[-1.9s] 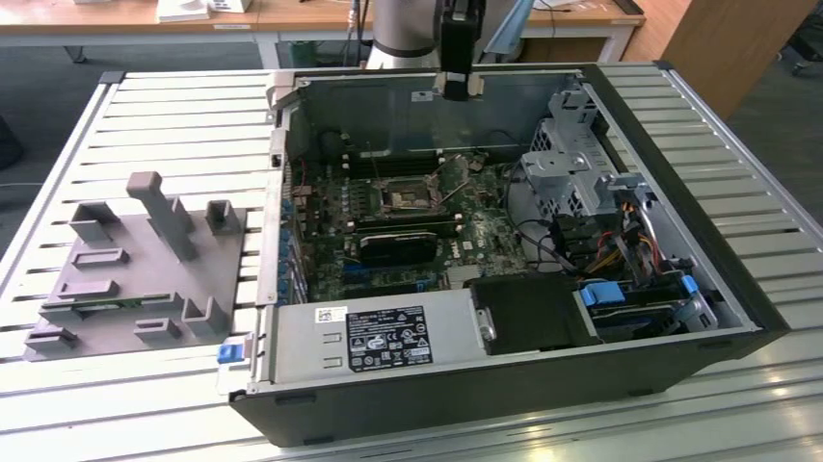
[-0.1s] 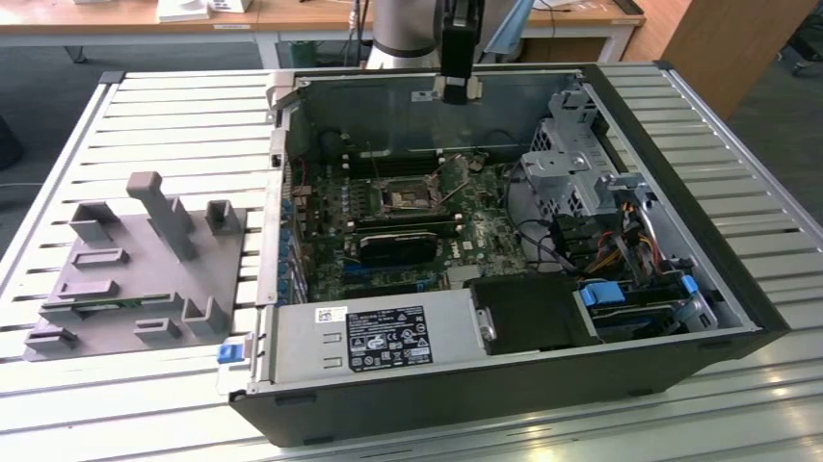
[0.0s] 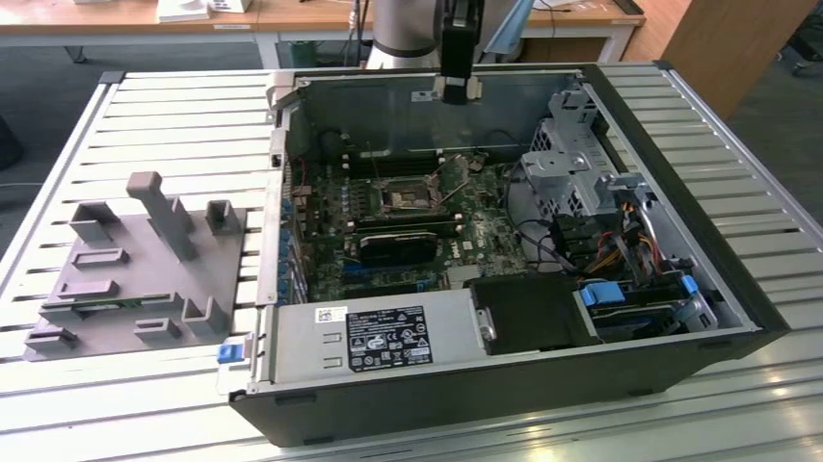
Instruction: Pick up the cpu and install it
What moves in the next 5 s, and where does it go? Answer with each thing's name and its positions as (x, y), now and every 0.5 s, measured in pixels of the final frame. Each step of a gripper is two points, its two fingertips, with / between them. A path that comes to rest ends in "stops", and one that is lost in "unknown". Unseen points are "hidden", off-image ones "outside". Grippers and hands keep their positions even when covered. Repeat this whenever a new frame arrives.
square silver CPU: (458, 87) (457, 88) (455, 89) (453, 90) (448, 93) (444, 96) (440, 99) (439, 102) stops
gripper: (454, 119)/(458, 94) (454, 120)/(458, 95) (453, 120)/(457, 95) (450, 121)/(454, 95) (443, 122)/(448, 96) (438, 125)/(442, 100) (439, 129)/(440, 104) (440, 133)/(437, 107) (441, 134)/(435, 109) stops

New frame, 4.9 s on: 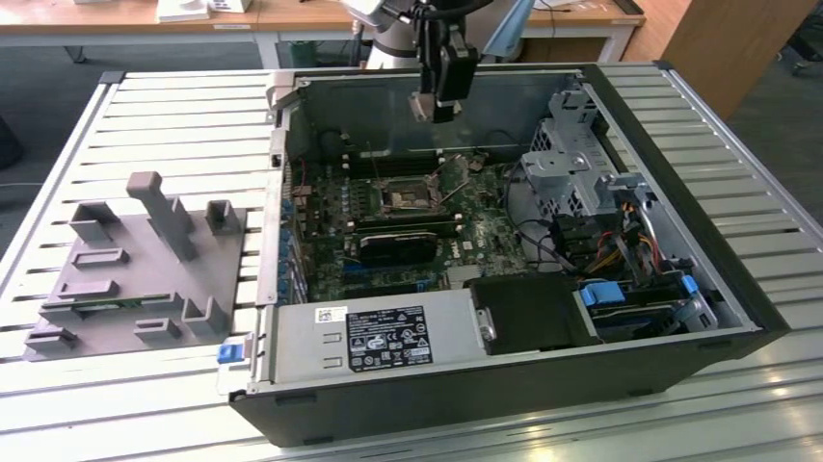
square silver CPU: (436, 107) (432, 107) (429, 109) (426, 111) (424, 112) (422, 115) (421, 118) (420, 120) (418, 123) stops
gripper: (441, 136)/(431, 111) (437, 137)/(426, 112) (434, 138)/(423, 113) (432, 140)/(420, 115) (430, 142)/(418, 117) (428, 146)/(418, 121) (427, 147)/(418, 122) (426, 149)/(417, 125) (423, 152)/(416, 128) stops

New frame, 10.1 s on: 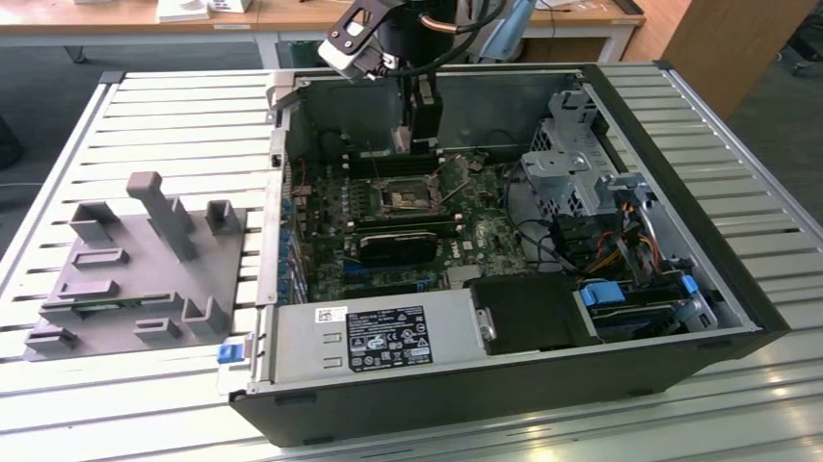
square silver CPU: (415, 139) (415, 141) (415, 144) (414, 148) (413, 153) (413, 158) (413, 160) (413, 164) (413, 167) stops
gripper: (419, 167)/(413, 143) (419, 169)/(413, 145) (418, 173)/(412, 149) (416, 175)/(411, 151) (416, 180)/(410, 156) (416, 184)/(410, 161) (417, 186)/(411, 163) (417, 190)/(411, 167) (417, 194)/(411, 171) stops

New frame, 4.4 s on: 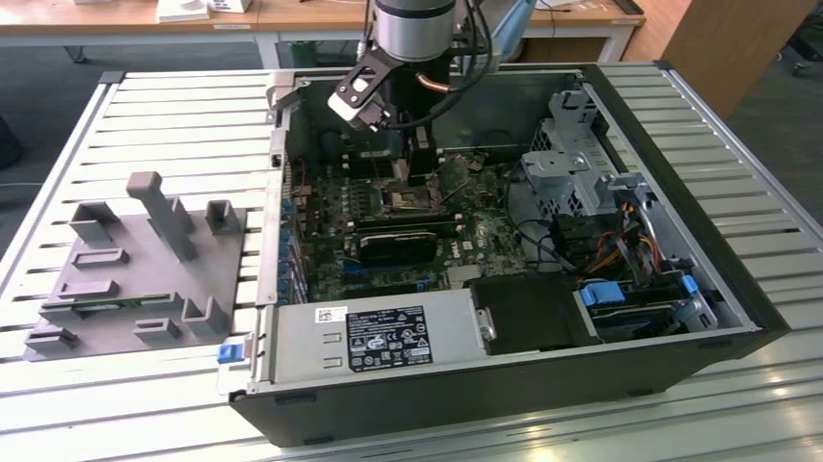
square silver CPU: (413, 171) (413, 173) (413, 176) (413, 179) (413, 181) (413, 183) (412, 186) stops
gripper: (417, 197)/(411, 173) (417, 200)/(411, 177) (417, 201)/(411, 178) (416, 204)/(411, 181) (416, 206)/(411, 184) (415, 209)/(411, 186) stops

